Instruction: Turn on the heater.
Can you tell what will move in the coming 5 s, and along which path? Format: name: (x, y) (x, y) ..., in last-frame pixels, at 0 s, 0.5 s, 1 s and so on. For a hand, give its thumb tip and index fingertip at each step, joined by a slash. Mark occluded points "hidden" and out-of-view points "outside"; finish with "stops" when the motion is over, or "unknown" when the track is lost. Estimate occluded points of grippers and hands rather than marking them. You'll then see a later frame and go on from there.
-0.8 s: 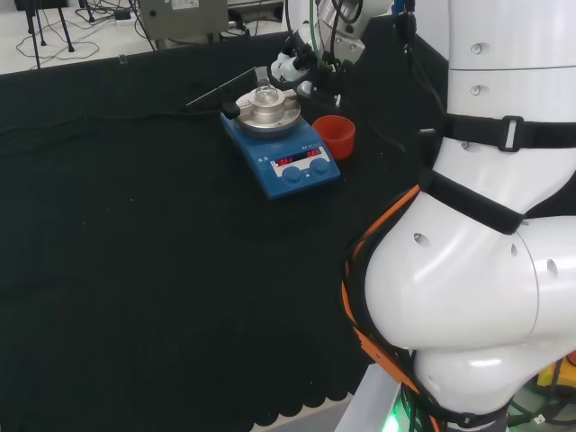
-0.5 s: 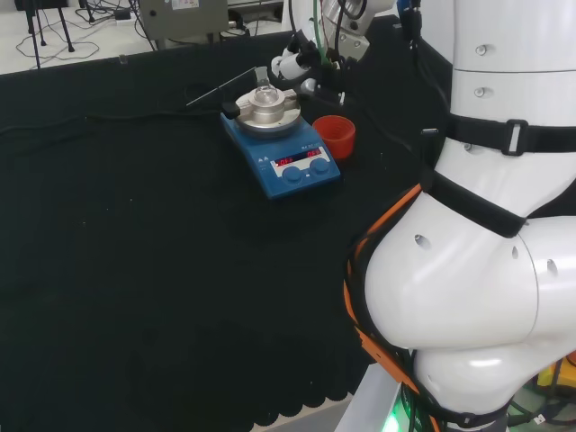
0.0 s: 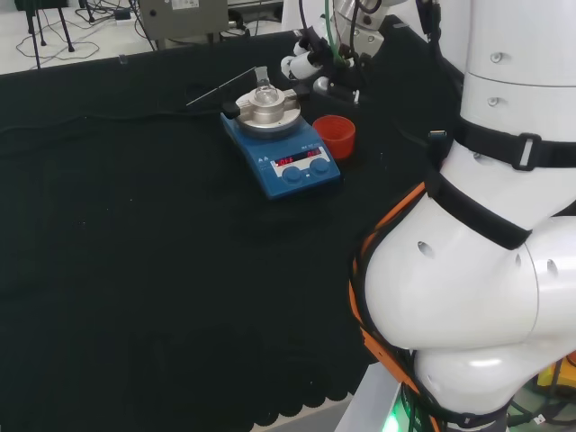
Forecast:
five-fingered robot hand: (288, 70)/(297, 50) (304, 89)/(306, 68) (319, 107)/(316, 86) (321, 126)/(314, 103) (319, 145)/(308, 121) (315, 159)/(301, 139) (312, 166)/(296, 148) (311, 171)/(294, 155) (311, 175)/(293, 160) (310, 177)/(293, 164) (309, 180)/(292, 167)

